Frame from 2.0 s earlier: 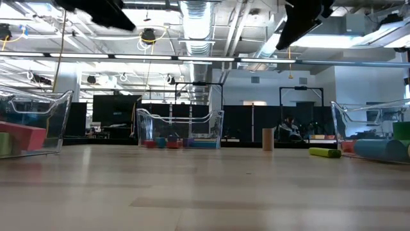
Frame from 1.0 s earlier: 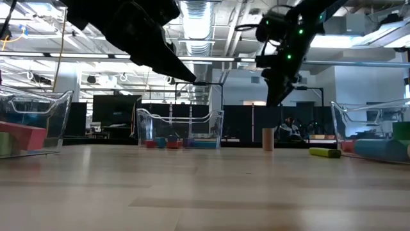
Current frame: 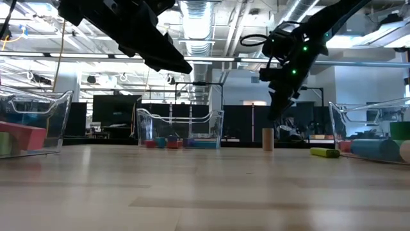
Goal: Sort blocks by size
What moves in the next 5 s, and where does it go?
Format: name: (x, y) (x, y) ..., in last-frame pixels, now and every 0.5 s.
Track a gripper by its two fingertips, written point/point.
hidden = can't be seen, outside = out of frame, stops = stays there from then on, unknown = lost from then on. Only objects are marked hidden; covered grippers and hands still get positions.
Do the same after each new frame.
tan wooden cylinder: (268, 139) (267, 139) (267, 139) (267, 138) (266, 124) (253, 80) (234, 48) (215, 16) (212, 23) (210, 29) (208, 36)
robot's left gripper: (188, 69)/(182, 61) (189, 69)/(182, 61) (188, 69)/(182, 62) (188, 70)/(181, 62) (188, 70)/(182, 63) (201, 56)/(197, 50) (212, 40)/(213, 33) (215, 30)/(214, 21) (215, 28)/(214, 21) (209, 43)/(207, 38) (207, 48)/(205, 44)
robot's right gripper: (267, 121)/(270, 120) (258, 125)/(263, 124) (257, 144)/(262, 142) (260, 139)/(264, 137) (261, 129)/(265, 129) (250, 64)/(250, 70) (246, 4)/(243, 16) outside/(216, 10) outside/(212, 9) (225, 8)/(222, 21) (219, 17)/(218, 27)

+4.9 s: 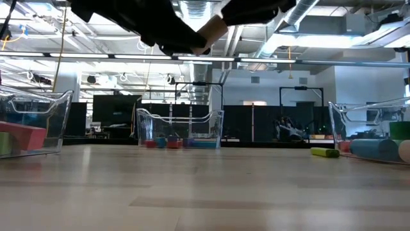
tan wooden cylinder: (208, 35) (205, 40) (204, 39) (204, 40) (203, 42) (202, 42) (222, 42) hidden hidden hidden hidden
robot's left gripper: (207, 48)/(205, 43) (204, 55)/(202, 51) (203, 54)/(200, 49) (202, 55)/(199, 51) (202, 56)/(199, 52) (201, 57)/(198, 53) (204, 57)/(200, 48) (196, 70)/(191, 61) (193, 71)/(186, 62) stops
robot's right gripper: (222, 12)/(221, 23) (215, 20)/(215, 28) (220, 24)/(222, 29) (207, 30)/(208, 38) (201, 37)/(203, 43) (202, 37)/(203, 41) (224, 38)/(224, 41) (318, 49)/(313, 49) (409, 54)/(400, 53) outside outside

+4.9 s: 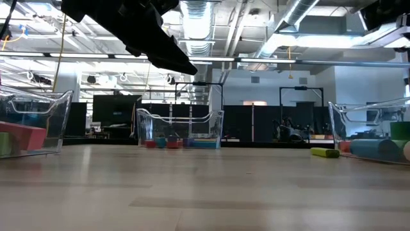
red arch block: (354, 147) (354, 147) (354, 147) (354, 147) (354, 147) (354, 147) (354, 147) (354, 147) (354, 147) (353, 147) (335, 147)
clear plastic bin with blocks: (382, 131) (384, 131) (389, 131) (394, 130) stops
robot's left gripper: (193, 71)/(186, 62) (194, 70)/(186, 62) (194, 70)/(186, 62) (195, 69)/(187, 61) (195, 69)/(187, 61) (189, 77)/(180, 71) (186, 48)/(172, 36) (175, 33)/(157, 15) stops
robot's right gripper: outside outside outside outside (337, 57)/(331, 55) (312, 83)/(317, 80) (343, 127)/(352, 124) (335, 131)/(346, 128) (336, 141)/(350, 138) (337, 148)/(351, 144) (319, 139)/(331, 139)

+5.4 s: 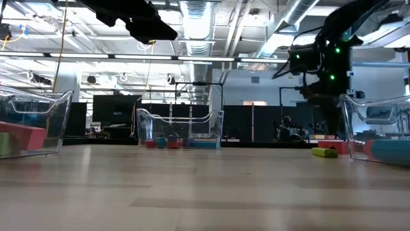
red arch block: (334, 147) (336, 147) (336, 147) (311, 120) (286, 93) (257, 51) (218, 21) (191, 17) (189, 16) (179, 21) (118, 32)
robot's left gripper: (173, 34)/(154, 17) (173, 34)/(154, 17) (172, 37)/(153, 19) (173, 38)/(155, 22) (180, 40)/(169, 35) (191, 35)/(188, 25) (198, 18)/(195, 2) (196, 20)/(191, 4) (194, 17)/(192, 10) (188, 28)/(185, 22) (134, 26)/(126, 18)
robot's right gripper: (330, 135)/(340, 131) (336, 146)/(345, 142) (334, 150)/(344, 146) (334, 149)/(339, 147) (306, 119)/(310, 120) (262, 52)/(262, 59) (222, 24)/(222, 31) (191, 14)/(194, 21) (192, 17)/(195, 23) (197, 24)/(202, 34) (211, 38)/(214, 47)

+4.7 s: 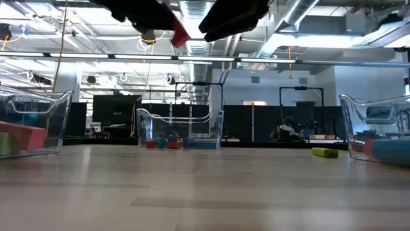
red arch block: (172, 25) (82, 37) (28, 44) hidden hidden hidden hidden hidden hidden hidden hidden
long yellow-green block: (325, 153) (325, 153) (325, 153) (325, 153) (325, 153) (325, 153) (325, 153) (325, 153) (327, 153) (333, 153) (333, 151)
robot's left gripper: (179, 25)/(175, 20) (93, 23)/(83, 13) (5, 72)/outside outside outside (78, 56)/(68, 49) (129, 41)/(125, 38) (141, 86)/(137, 92) (152, 107)/(147, 117) (166, 101)/(161, 111) (167, 100)/(163, 110)
robot's right gripper: (200, 28)/(205, 39) (221, 46)/(224, 55) (235, 51)/(234, 58) (238, 58)/(237, 64) (244, 80)/(246, 80) (267, 104)/(272, 100) (291, 122)/(299, 117) (308, 142)/(320, 139) (316, 144)/(331, 145) (314, 154)/(332, 157) (327, 156)/(341, 157)

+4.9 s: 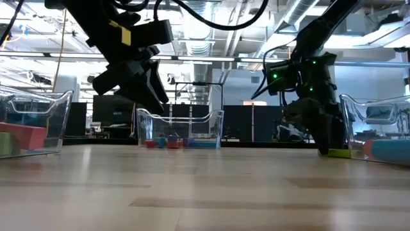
long yellow-green block: (337, 153) (317, 146) (296, 139) (272, 115) (250, 88) (239, 59) (225, 19) hidden (186, 1) (179, 2) (177, 1)
robot's left gripper: (166, 101)/(161, 111) (169, 102)/(164, 110) (181, 93)/(177, 102) (188, 95)/(187, 102) (211, 79)/(210, 83) (207, 58)/(205, 55) (176, 25)/(172, 19) (161, 18)/(155, 6) (176, 15)/(170, 3) (184, 15)/(179, 2) (184, 7)/outside
robot's right gripper: (325, 155)/(340, 157) (328, 158)/(334, 158) (286, 143)/(291, 145) (255, 111)/(259, 116) (238, 84)/(240, 90) (227, 57)/(229, 64) (217, 1)/(218, 11) outside outside outside outside

